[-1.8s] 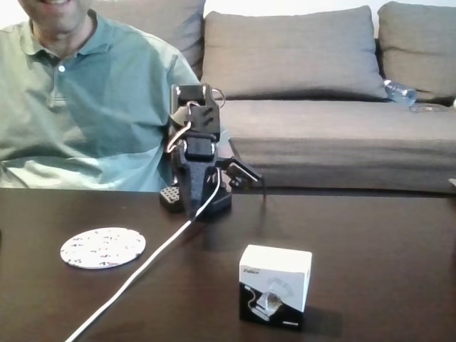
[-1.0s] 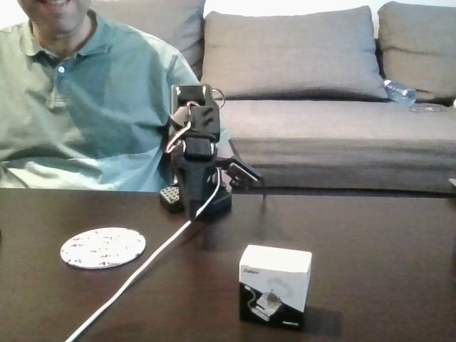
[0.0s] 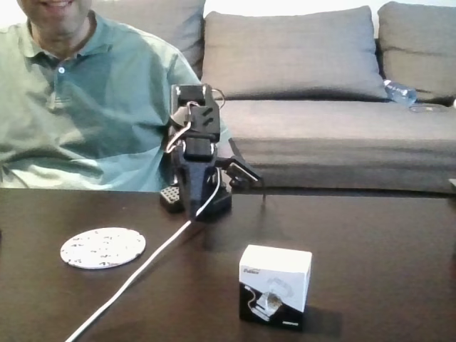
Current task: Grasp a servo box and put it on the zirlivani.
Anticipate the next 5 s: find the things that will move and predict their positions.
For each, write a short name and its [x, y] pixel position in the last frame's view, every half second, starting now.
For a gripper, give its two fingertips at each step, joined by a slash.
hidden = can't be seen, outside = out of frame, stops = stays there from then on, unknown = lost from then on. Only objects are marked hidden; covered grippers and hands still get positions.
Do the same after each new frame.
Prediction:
black and white servo box: [275, 287] [275, 287] [275, 287] [275, 287] [275, 287] [275, 287] [275, 287] [275, 287] [275, 287] [277, 285] [269, 207]
gripper: [192, 221]/[192, 221] [227, 124]/[228, 121] [255, 184]/[256, 184] [250, 188]/[250, 188] [278, 217]/[278, 217] [284, 240]/[281, 249] [272, 234]/[268, 249] [276, 251]/[273, 268] [275, 267]/[270, 285] [272, 286]/[269, 304] [275, 259]/[273, 268]

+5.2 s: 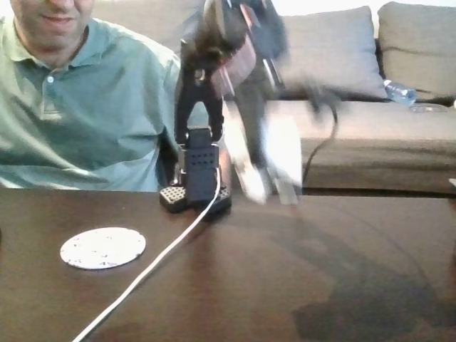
black and white servo box: [263, 157] [142, 109] [116, 186] [105, 197] [113, 209] [113, 215] [110, 219] [107, 223] stops
gripper: [267, 187]/[265, 187] [142, 123]/[131, 116] [114, 196]/[102, 196] [103, 202]/[90, 204] [116, 212]/[104, 215] [113, 221]/[100, 224] [111, 200]/[87, 203] [151, 157]/[145, 154] [202, 152]/[202, 151] [199, 223]/[199, 223] [193, 223]/[193, 223]

